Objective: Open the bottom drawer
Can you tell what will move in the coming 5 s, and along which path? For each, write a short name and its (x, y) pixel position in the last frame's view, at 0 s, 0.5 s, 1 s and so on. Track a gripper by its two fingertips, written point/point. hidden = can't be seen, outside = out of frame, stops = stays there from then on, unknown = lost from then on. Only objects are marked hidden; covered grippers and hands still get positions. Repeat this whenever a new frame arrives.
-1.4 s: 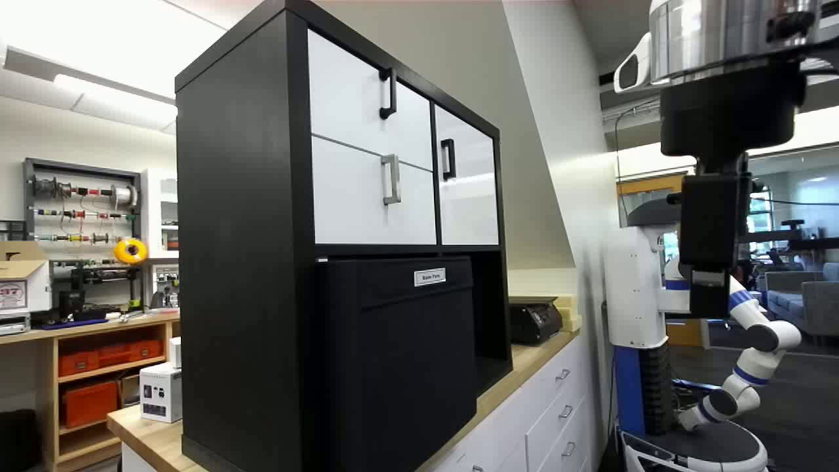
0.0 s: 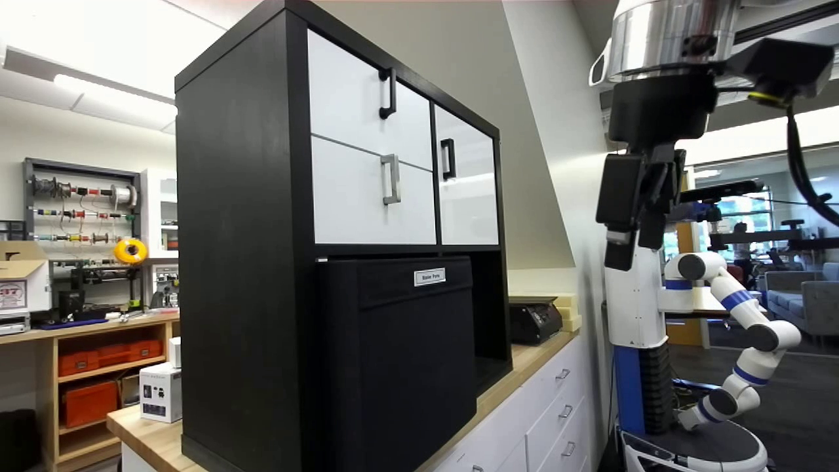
black two-finger gripper: (617, 267)/(650, 248) (562, 243)/(595, 230) (507, 218)/(541, 212) (462, 198)/(496, 198) (458, 198)/(492, 199) (449, 196)/(483, 197) (432, 190)/(466, 191) (415, 184)/(448, 185) (404, 188)/(432, 189) (393, 193)/(416, 194) (386, 196)/(403, 197)

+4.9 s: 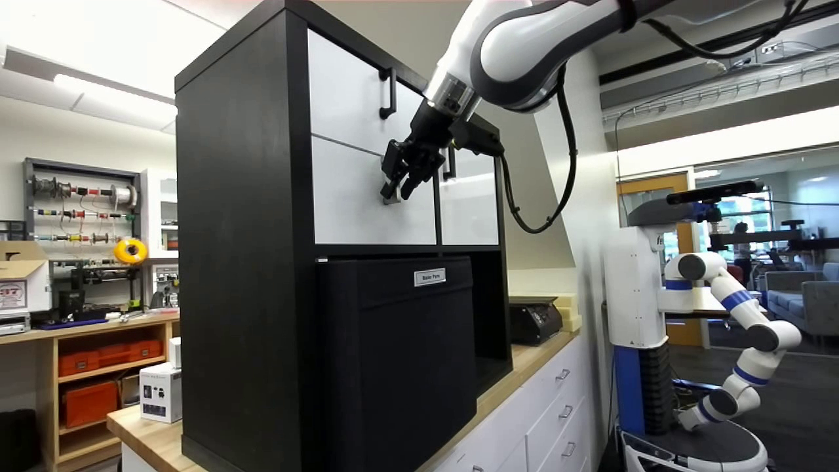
white drawer with silver handle: (375, 193) (375, 193) (377, 192) (392, 189) (405, 185) (418, 181) (429, 178) (436, 176) stops
black two-finger gripper: (385, 197)/(404, 198) (388, 195)/(400, 196) (394, 192)/(399, 193) (417, 186)/(422, 188) (442, 181)/(447, 184) (469, 176)/(474, 179) (491, 172)/(496, 176) (511, 196)/(521, 199) (534, 230)/(552, 228) (560, 250)/(582, 246) (589, 245)/(603, 245)

